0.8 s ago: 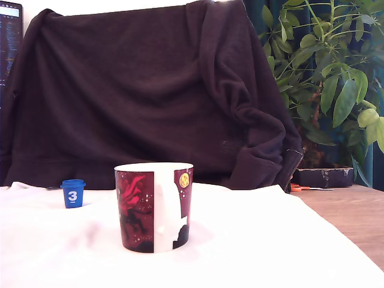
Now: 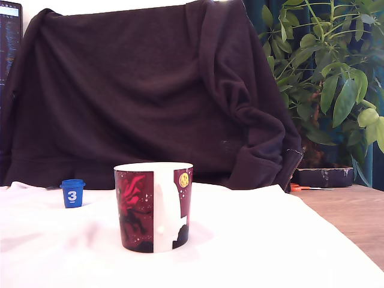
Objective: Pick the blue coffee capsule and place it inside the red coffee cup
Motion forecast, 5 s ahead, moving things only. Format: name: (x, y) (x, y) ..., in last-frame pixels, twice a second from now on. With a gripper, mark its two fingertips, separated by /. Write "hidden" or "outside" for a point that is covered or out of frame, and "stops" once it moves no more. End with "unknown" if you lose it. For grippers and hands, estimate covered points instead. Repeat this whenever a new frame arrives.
blue coffee capsule: (73, 194) (73, 194) (73, 194) (73, 194) (73, 194) (73, 194) (86, 164) (112, 103) (129, 100) (139, 113) hidden
gripper: outside (5, 87)/(5, 87) (47, 168)/(58, 164) (40, 192)/(70, 190) (63, 191)/(94, 189) (70, 197)/(90, 196) (81, 185)/(92, 184) (114, 102)/(121, 96) (146, 90)/(149, 79) (148, 123)/(150, 111) (148, 138)/(153, 121)

